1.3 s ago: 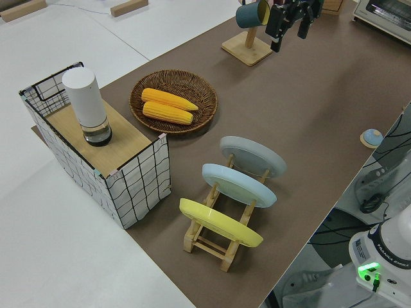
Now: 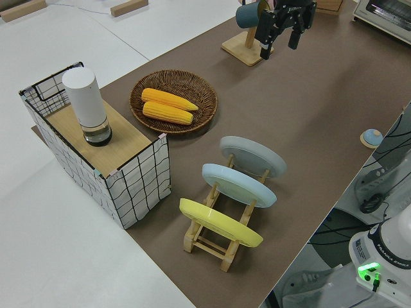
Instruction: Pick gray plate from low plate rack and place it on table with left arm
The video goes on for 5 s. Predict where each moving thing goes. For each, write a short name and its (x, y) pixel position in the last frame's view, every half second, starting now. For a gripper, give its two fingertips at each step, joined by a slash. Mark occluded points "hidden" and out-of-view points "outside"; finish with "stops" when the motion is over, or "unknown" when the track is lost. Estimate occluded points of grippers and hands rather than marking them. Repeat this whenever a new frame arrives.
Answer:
gray plate: (253, 157) (253, 157) (253, 157) (253, 157) (253, 157) (253, 157) (255, 156) (258, 148) (263, 133) (274, 116) (290, 97)
black robot gripper: (265, 58)/(292, 48) (250, 85)/(279, 72) (235, 111)/(265, 97) (229, 129)/(258, 114) (231, 141)/(255, 127) (232, 153)/(252, 140) (239, 152)/(249, 145) (246, 142)/(250, 138) (252, 124)/(257, 120) (263, 106)/(267, 103) (279, 90)/(283, 86)

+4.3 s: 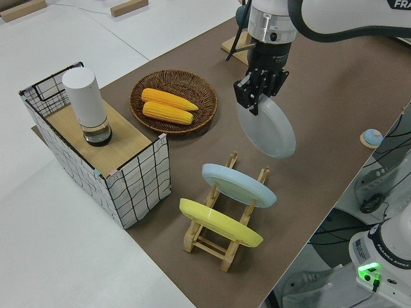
gray plate: (266, 125) (282, 106) (299, 87) (306, 82) (307, 88) (305, 97) (301, 107) (296, 116) (295, 123) stops
black robot gripper: (256, 114)/(260, 110) (272, 97)/(276, 94) (288, 81)/(292, 77) (295, 79)/(298, 76) (296, 87)/(299, 84) (294, 97)/(297, 94) (289, 108)/(293, 105) (285, 116)/(289, 113) (276, 123)/(293, 112) (267, 105)/(291, 90) (258, 71)/(284, 54)

